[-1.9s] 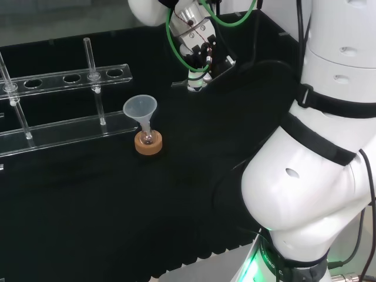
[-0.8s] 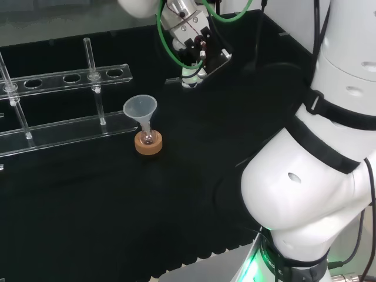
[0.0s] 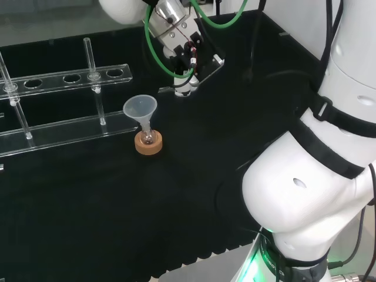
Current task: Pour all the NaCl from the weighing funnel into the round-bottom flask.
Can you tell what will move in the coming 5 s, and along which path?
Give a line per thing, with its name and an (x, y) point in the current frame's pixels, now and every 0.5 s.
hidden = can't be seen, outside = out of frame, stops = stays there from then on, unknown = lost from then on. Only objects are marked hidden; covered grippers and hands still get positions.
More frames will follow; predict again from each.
glass weighing funnel: (182, 86) (169, 86) (165, 89) (164, 90) (164, 89) (164, 89) (166, 88) (167, 87) (166, 86) (164, 85) (162, 85)
robot's hand: (187, 88) (175, 87) (166, 90) (168, 90) (168, 89) (168, 88) (170, 86) (172, 85) (170, 84) (169, 83) (167, 82)

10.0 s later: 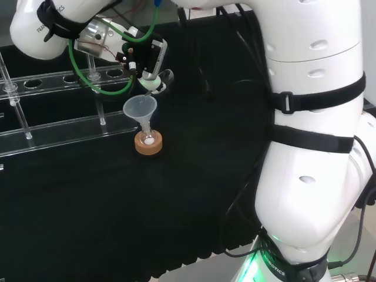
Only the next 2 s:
glass weighing funnel: (160, 82) (162, 80) (161, 78) (162, 75) (165, 72)
robot's hand: (165, 79) (167, 77) (167, 76) (169, 74) (172, 71)

